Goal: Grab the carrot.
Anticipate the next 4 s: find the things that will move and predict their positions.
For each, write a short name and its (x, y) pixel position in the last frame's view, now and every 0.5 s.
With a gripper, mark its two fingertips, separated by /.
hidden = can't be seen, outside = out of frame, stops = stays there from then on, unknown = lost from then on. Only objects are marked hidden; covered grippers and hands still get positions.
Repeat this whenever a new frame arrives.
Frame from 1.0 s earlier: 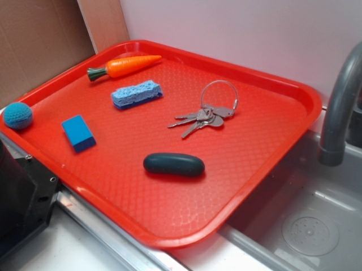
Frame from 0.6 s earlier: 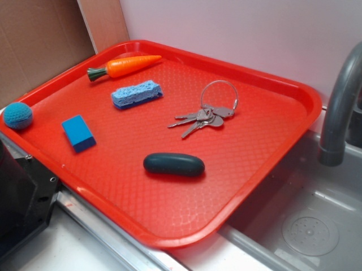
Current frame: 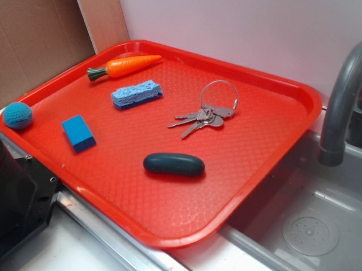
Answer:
black robot gripper: outside outside (144, 20)/(120, 0) (121, 48)/(97, 13) (114, 87)/(97, 54) (111, 84)/(101, 69) (107, 82)/(95, 70) (80, 23)/(52, 20) outside

